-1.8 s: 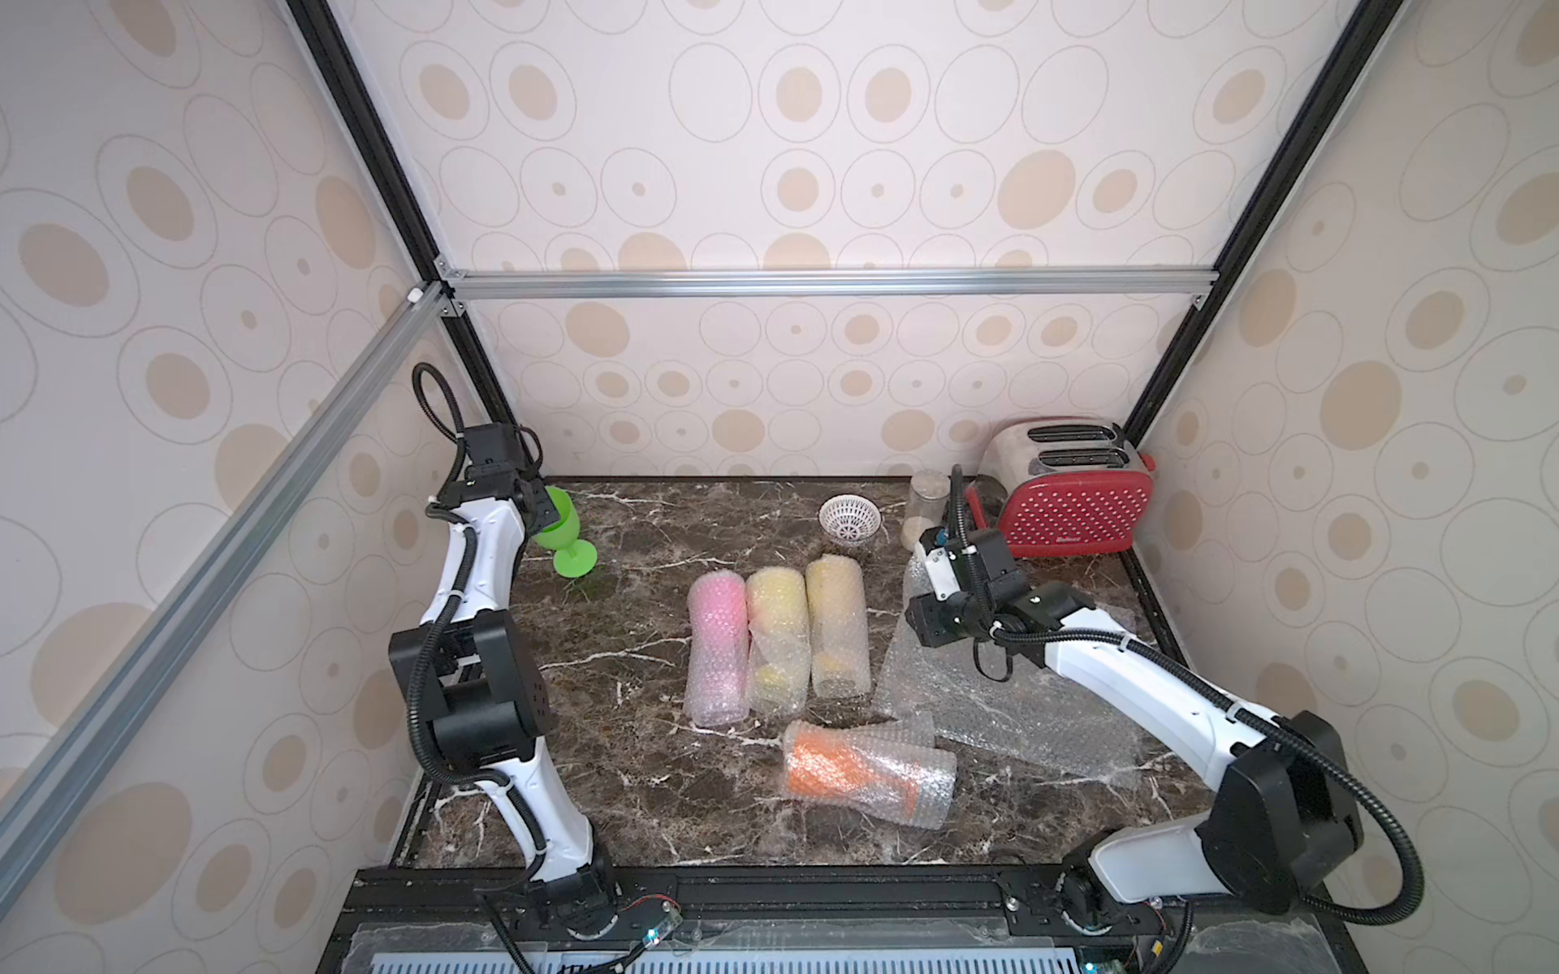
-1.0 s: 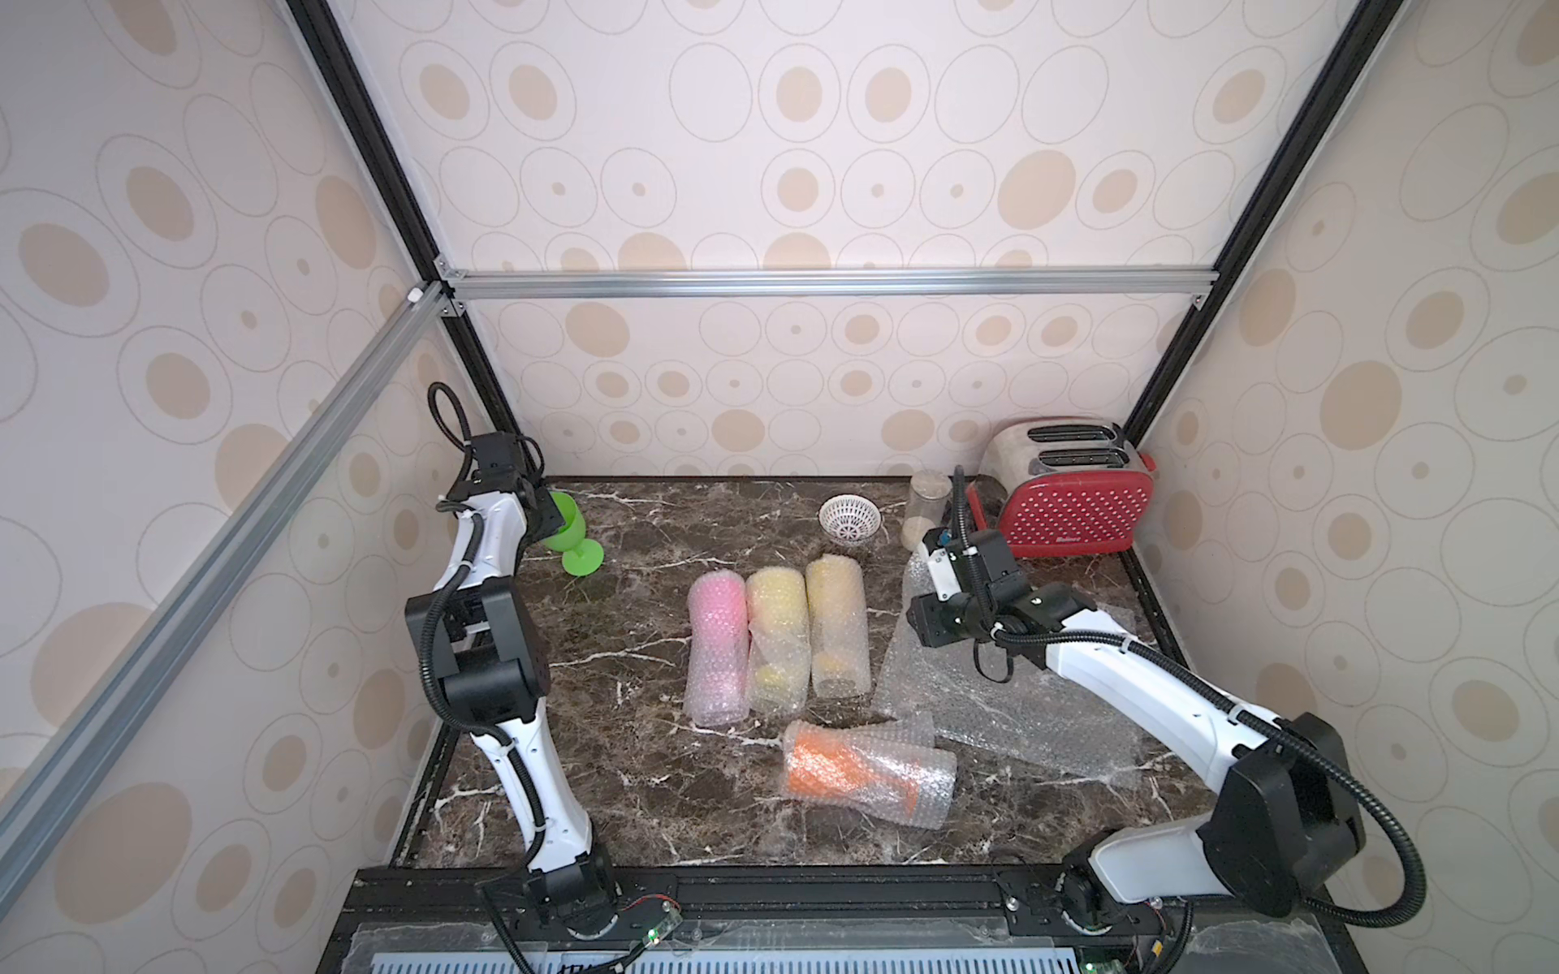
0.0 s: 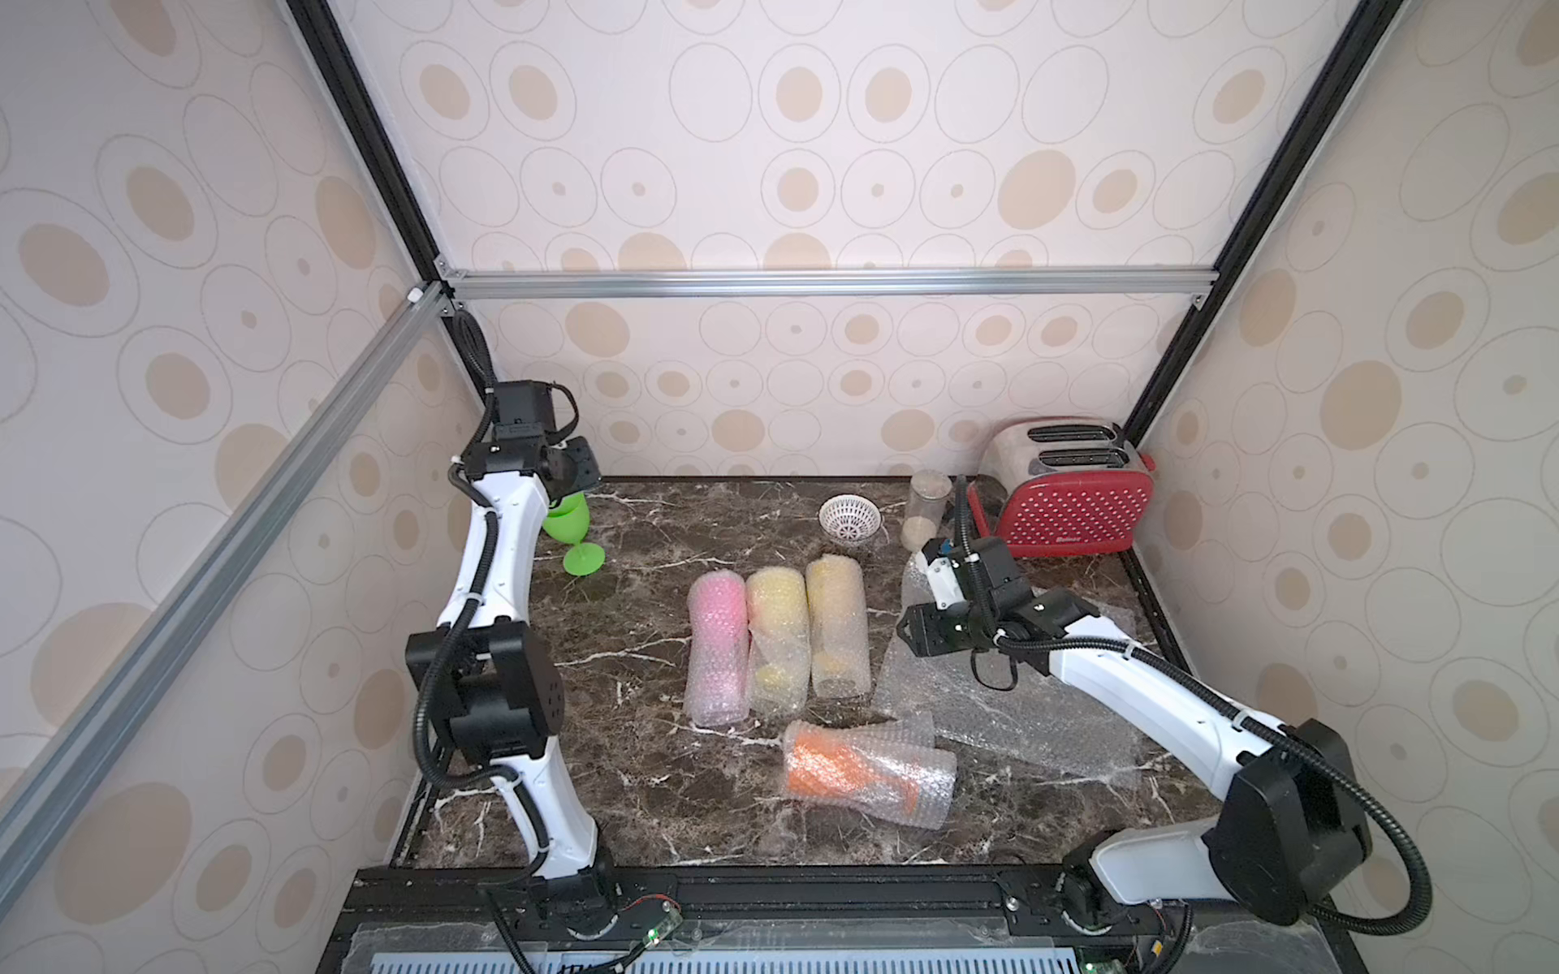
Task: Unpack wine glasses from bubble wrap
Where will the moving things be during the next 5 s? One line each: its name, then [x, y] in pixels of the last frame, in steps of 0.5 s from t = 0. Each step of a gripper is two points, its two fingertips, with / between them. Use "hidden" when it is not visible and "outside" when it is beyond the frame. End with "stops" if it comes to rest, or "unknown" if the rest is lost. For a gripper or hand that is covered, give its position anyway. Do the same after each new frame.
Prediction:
pink glass in bubble wrap: [716, 648] [716, 648] [716, 648] [716, 648] [716, 648] [716, 648] [716, 650] [699, 651] [677, 653] stops
pale yellow glass in bubble wrap: [777, 640] [777, 640] [777, 640] [777, 640] [777, 640] [779, 640] [783, 640] [764, 637] [738, 633] stops
robot's left gripper: [561, 478]/[589, 467] [682, 550]/[708, 542] [737, 589]/[761, 582] [741, 592]/[764, 585] [742, 596]/[765, 590] [784, 603]/[806, 596] [811, 630]/[832, 623] [791, 625]/[814, 620] [750, 620]/[774, 614] [778, 609]/[802, 603] [812, 619]/[841, 612]
robot's right gripper: [899, 627]/[927, 622] [875, 640]/[905, 635] [851, 618]/[884, 613] [827, 607]/[863, 600] [820, 611]/[850, 605] [841, 618]/[859, 616] [848, 622]/[864, 621] [840, 623]/[856, 622] [830, 625]/[841, 625] [832, 628]/[841, 628] [844, 631]/[854, 632]

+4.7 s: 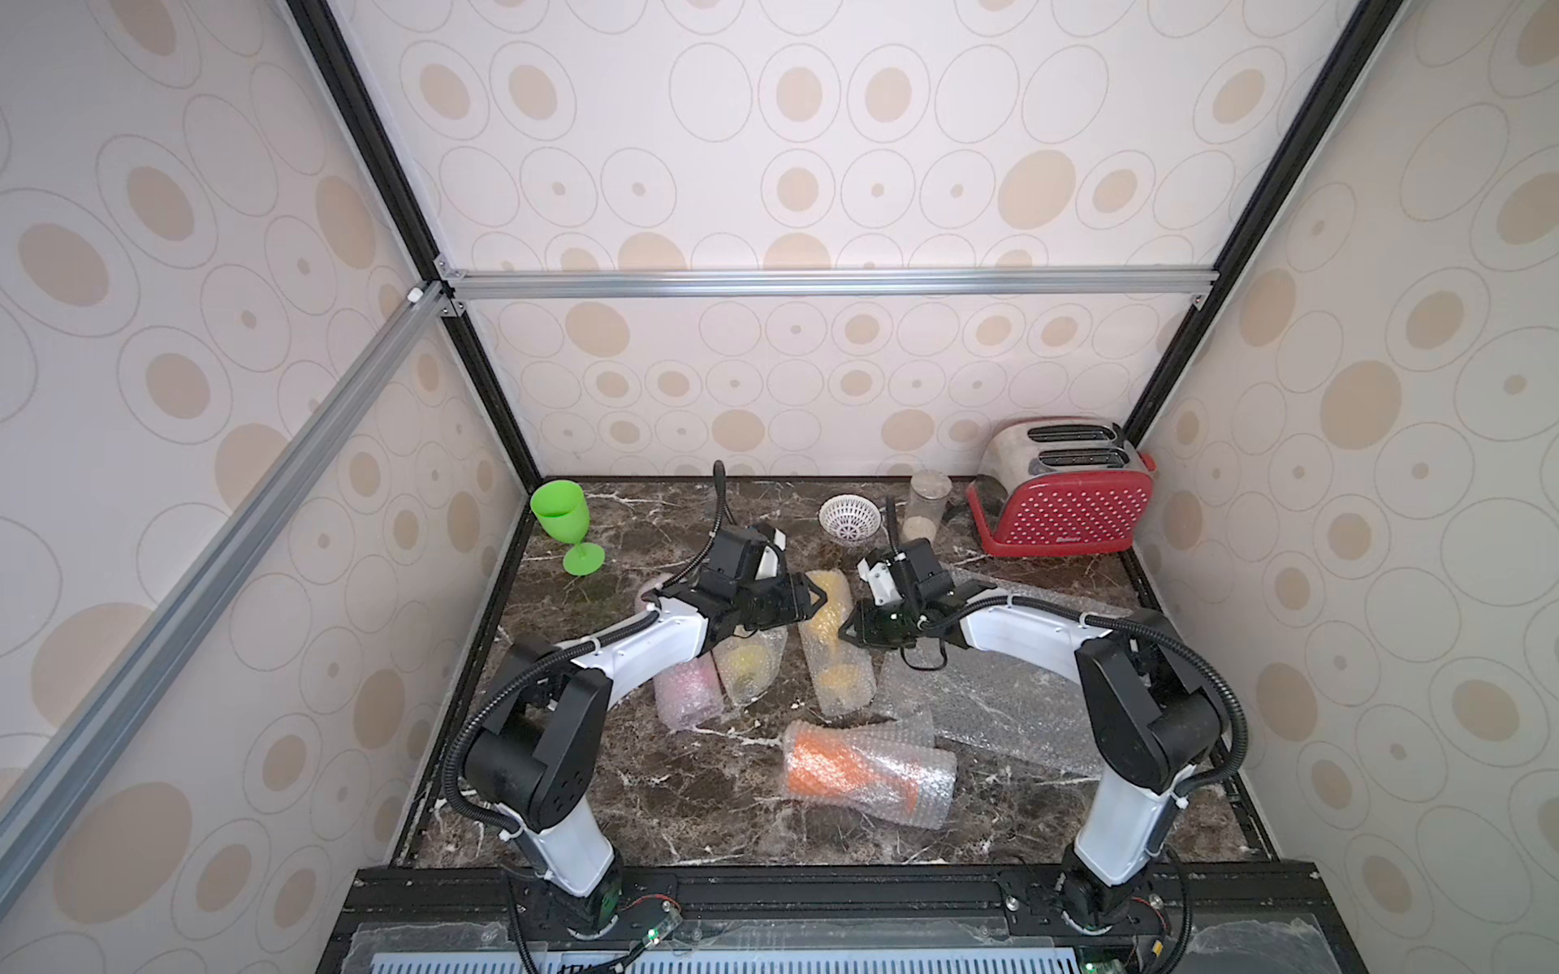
clear bubble wrap sheet: [835, 640] [839, 640] [842, 640] [845, 640] [848, 642] [853, 643] [857, 643] [861, 643] stops
robot's left gripper: [800, 605]/[826, 599] [804, 625]/[838, 619] [811, 626]/[834, 622] [824, 620]/[828, 619] [830, 620]/[831, 620] stops
robot's right gripper: [840, 630]/[850, 631] [846, 633]/[856, 634] [848, 635]/[863, 636] [859, 620]/[879, 618] [858, 613]/[879, 608] [866, 612]/[888, 608] [862, 612]/[883, 608] [864, 605]/[884, 602] [859, 594]/[879, 593] [869, 599]/[891, 598] [875, 620]/[893, 619]

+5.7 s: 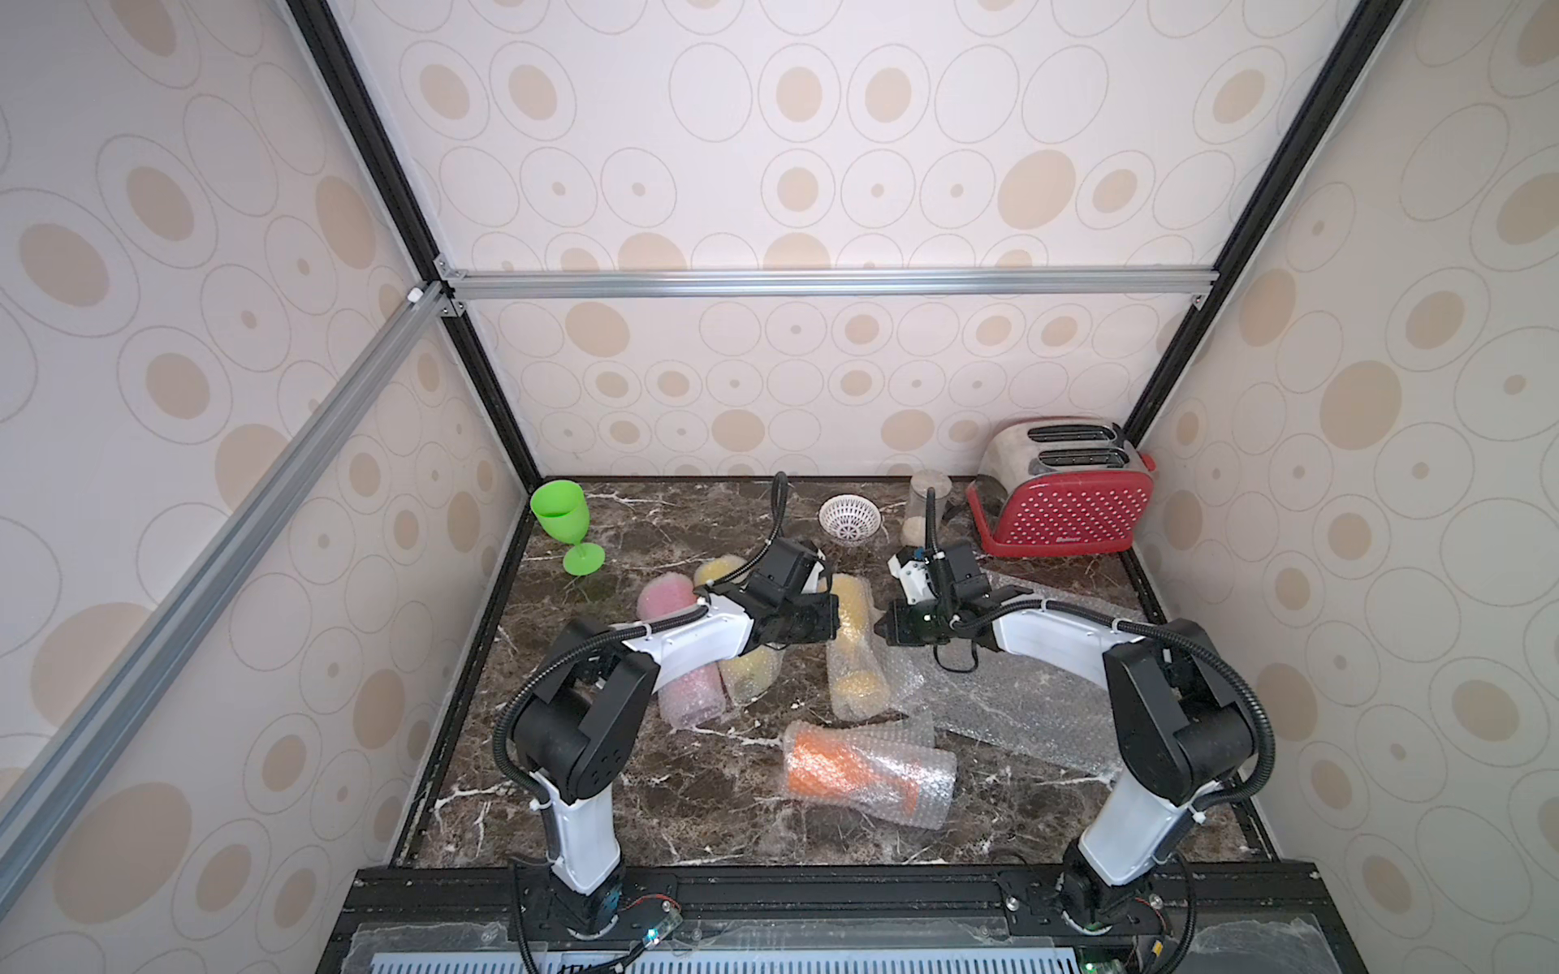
golden yellow wine glass: [853, 638] [847, 633] [842, 627] [837, 618] stops
clear bubble wrap sheet: [865, 645] [853, 640] [845, 636] [839, 628] [842, 629] [851, 630] [853, 629] [838, 628] [842, 633] [860, 626] [871, 620]
robot's left gripper: [836, 624]/[838, 624] [797, 613]/[823, 611] [803, 599]/[832, 598] [822, 623]/[844, 622] [828, 627]/[830, 627] [813, 631]/[814, 631] [790, 620]/[814, 617] [816, 609]/[846, 609] [822, 623]/[826, 623] [799, 618]/[801, 618] [788, 613]/[811, 609]
robot's right gripper: [878, 625]/[878, 625] [866, 610]/[866, 610] [858, 600]/[858, 600] [847, 592]/[847, 592] [853, 592]/[853, 592] [897, 599]/[897, 599] [896, 592]/[896, 592] [866, 582]/[866, 582] [868, 583]/[868, 583] [921, 584]/[921, 584] [927, 590]/[927, 590]

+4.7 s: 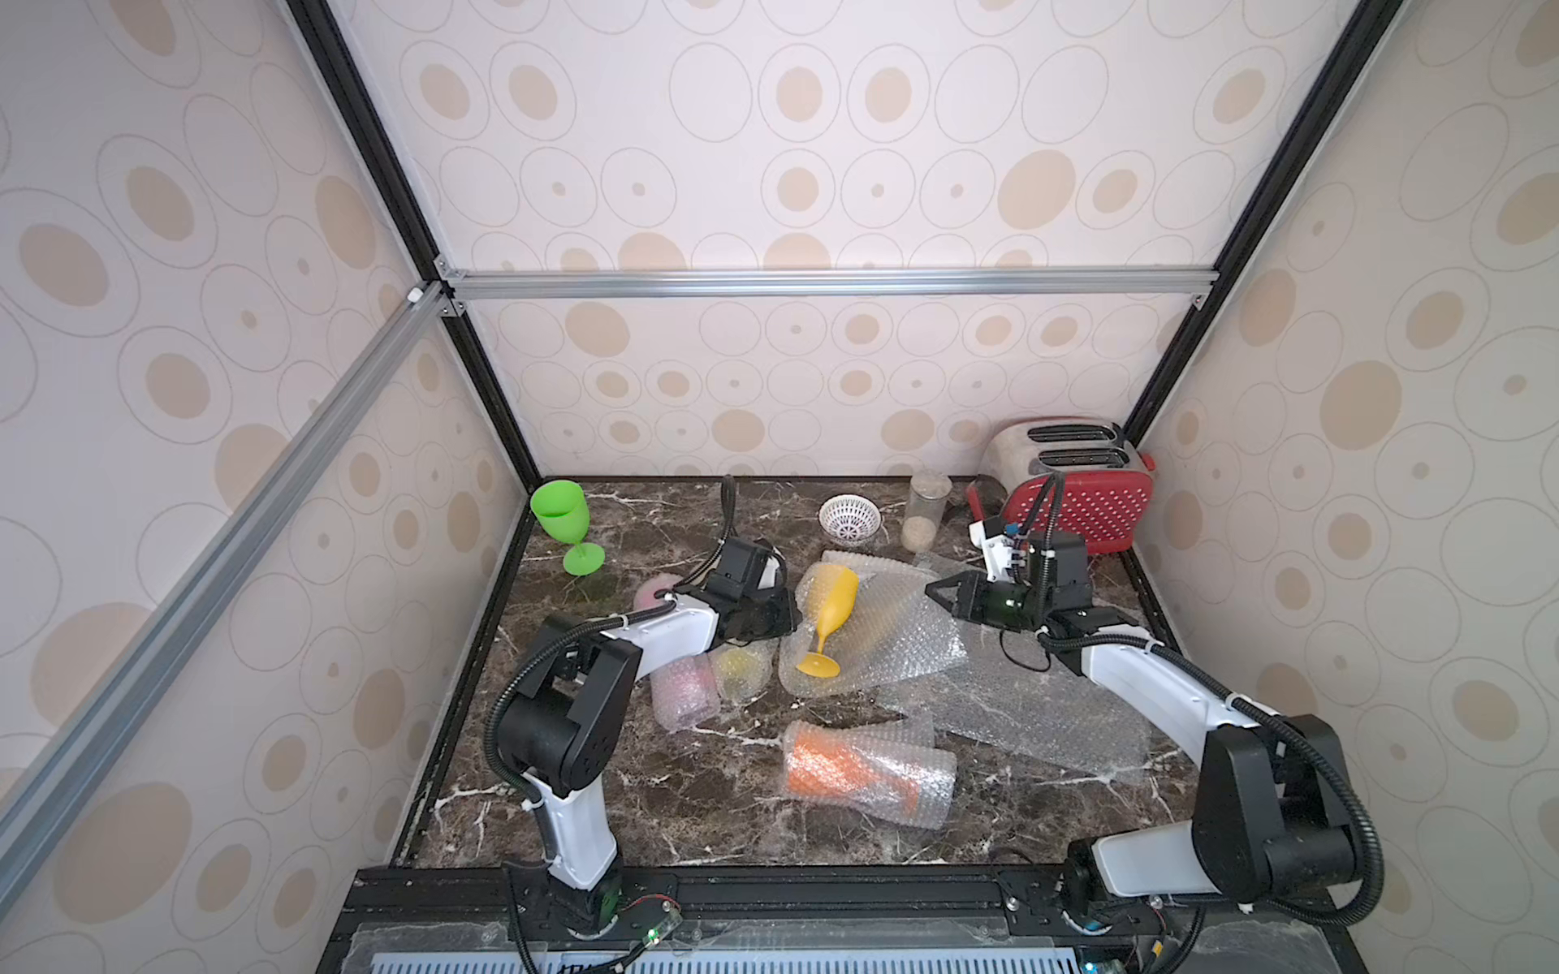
clear bubble wrap sheet: [867, 623] [870, 618] [858, 617] [852, 619] [865, 622] [871, 623] [882, 627] [900, 636] stops
robot's left gripper: [796, 618]/[801, 617] [790, 589]/[819, 586] [822, 580]/[853, 583] [826, 584]/[847, 586] [806, 581]/[810, 581] [768, 584]/[772, 583] [771, 585]/[776, 583] [786, 592]/[809, 587] [791, 575]/[821, 572] [839, 637]/[866, 637] [834, 662]/[853, 661]
robot's right gripper: [929, 587]/[929, 587] [918, 590]/[918, 590] [889, 586]/[889, 586] [877, 590]/[877, 590] [927, 582]/[927, 582] [981, 602]/[981, 602] [986, 622]/[986, 622] [998, 629]/[999, 629] [997, 630]/[1011, 636] stops

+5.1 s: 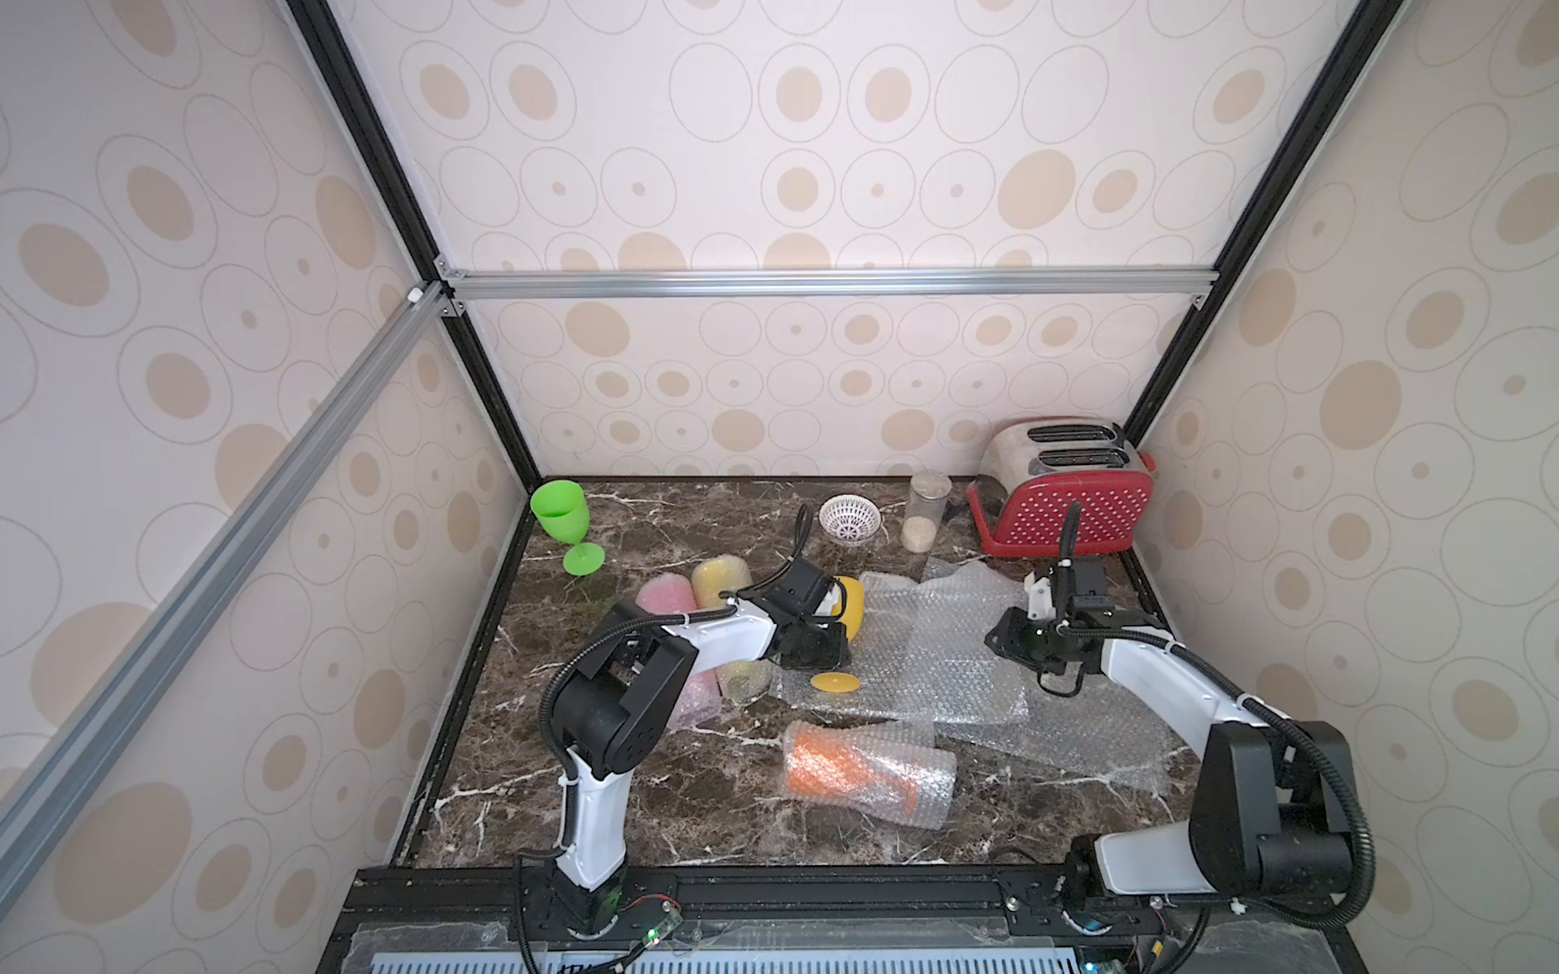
golden yellow wine glass: [840, 623] [840, 618] [853, 602] [857, 595] [845, 589] [831, 585] [832, 595] [841, 605] [848, 608] [856, 611] [859, 599]
robot's left gripper: [838, 661]/[850, 661] [842, 660]/[850, 660] [851, 639]/[859, 639] [858, 640]/[866, 640] [849, 635]/[856, 635] [832, 611]/[839, 612] [819, 624]/[825, 629] stops
robot's right gripper: [990, 636]/[1008, 643] [1001, 625]/[1029, 637] [1013, 605]/[1040, 618] [944, 597]/[968, 609] [907, 617]/[928, 628] [912, 618]/[933, 627] [915, 540]/[934, 546] [899, 549]/[915, 558] [883, 574]/[893, 578] [889, 581]/[898, 582] [891, 585]/[891, 585]

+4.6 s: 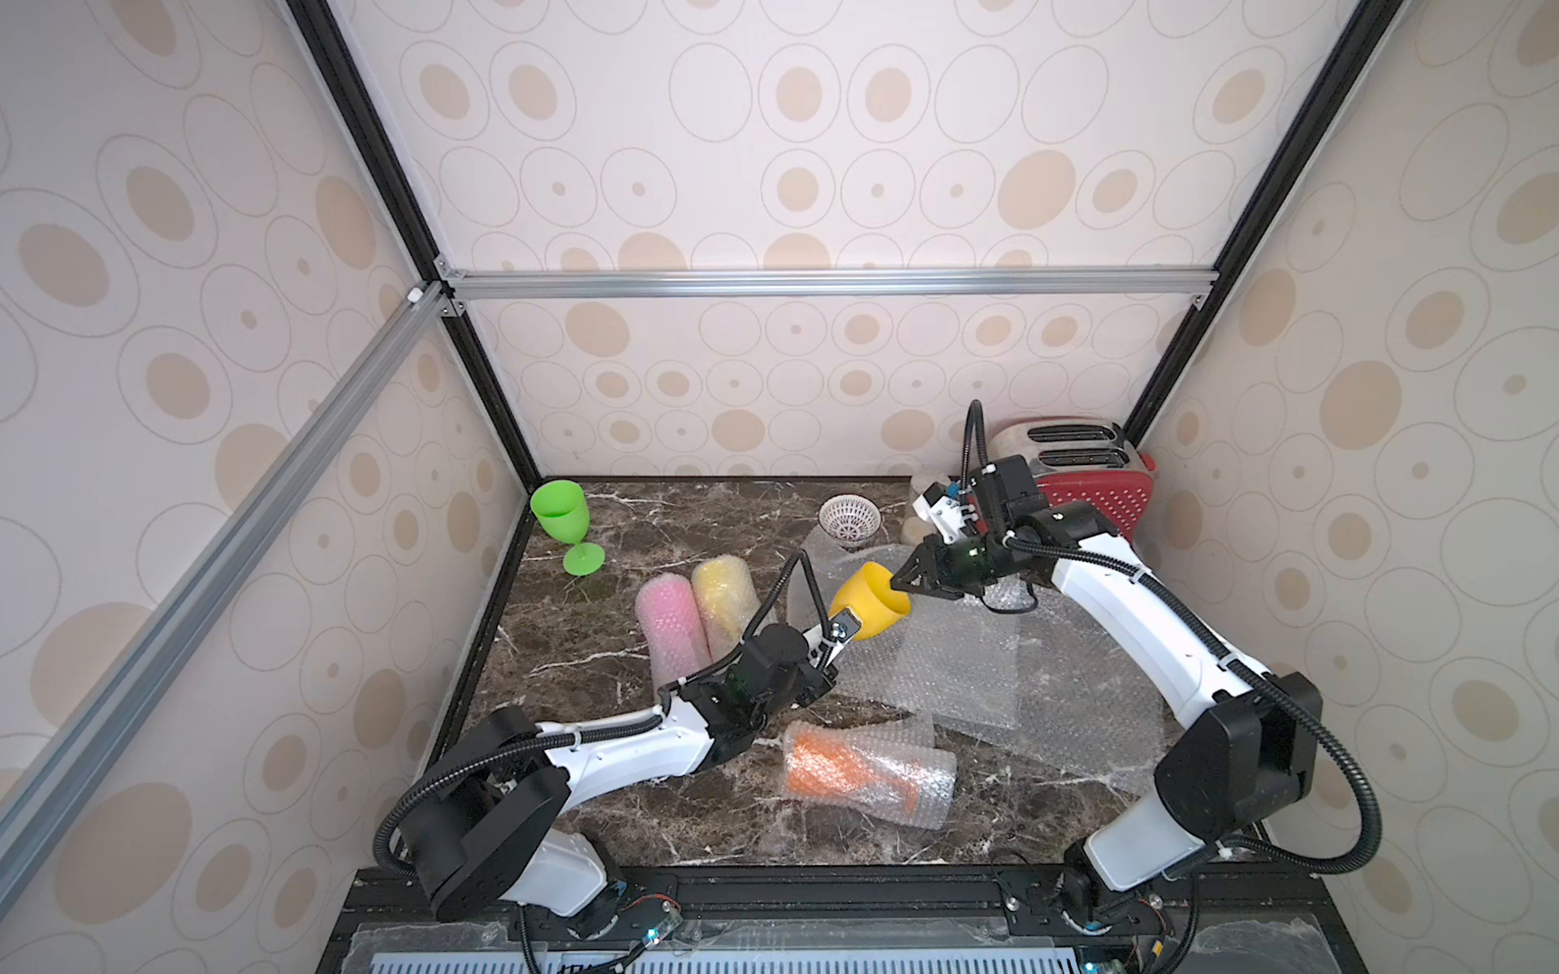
golden yellow wine glass: [857, 611] [859, 596] [861, 581] [831, 538] [815, 521] [799, 504] [789, 511] [759, 516] [772, 549] [797, 577] [811, 606]
robot's left gripper: [827, 632]/[833, 638] [827, 632]/[833, 638] [811, 608]/[843, 641] [753, 572]/[798, 589] [718, 580]/[763, 587] [704, 589]/[749, 595] [703, 594]/[746, 597] [702, 534]/[742, 532] [721, 540]/[751, 536] [744, 547]/[772, 543] [768, 570]/[795, 568]
robot's right gripper: [890, 582]/[898, 584] [891, 584]/[891, 584] [894, 568]/[894, 568] [871, 516]/[871, 516] [809, 479]/[809, 479] [824, 483]/[824, 483] [822, 495]/[822, 495] [781, 483]/[781, 483] [795, 523]/[795, 523] [819, 536]/[819, 536] [829, 570]/[829, 570]

